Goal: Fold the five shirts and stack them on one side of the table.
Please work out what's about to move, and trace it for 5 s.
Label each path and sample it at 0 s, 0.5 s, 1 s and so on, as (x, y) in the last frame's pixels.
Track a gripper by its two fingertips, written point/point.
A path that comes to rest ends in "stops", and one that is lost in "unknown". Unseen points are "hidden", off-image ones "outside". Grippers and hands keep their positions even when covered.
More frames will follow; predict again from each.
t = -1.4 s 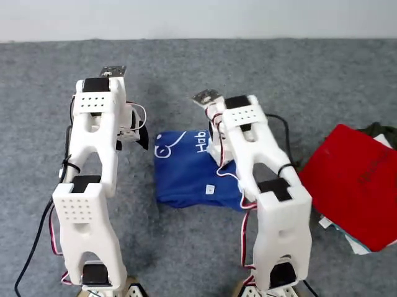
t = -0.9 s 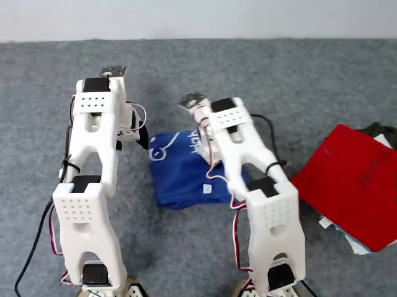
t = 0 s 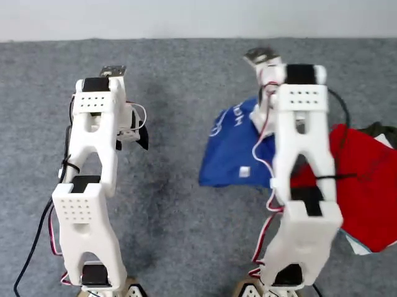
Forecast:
blue folded shirt: (250, 142) (287, 158) (323, 173) (360, 188) (380, 191) (376, 192) stops
red folded shirt: (356, 187) (358, 189) (359, 191) (361, 194) (367, 198) stops
left gripper: (120, 150)/(148, 150) (120, 151)/(148, 151) (120, 152)/(148, 151) (120, 152)/(148, 152) (120, 152)/(148, 152) (120, 152)/(148, 152) (124, 168)/(151, 168) (123, 174)/(150, 173) (121, 197)/(148, 198) (120, 210)/(147, 213) (120, 210)/(146, 213)
right gripper: (273, 136)/(278, 134) outside outside outside outside outside (366, 176)/(386, 179) (339, 173)/(358, 175) (292, 198)/(310, 195) (272, 233)/(288, 228) (272, 240)/(286, 234)

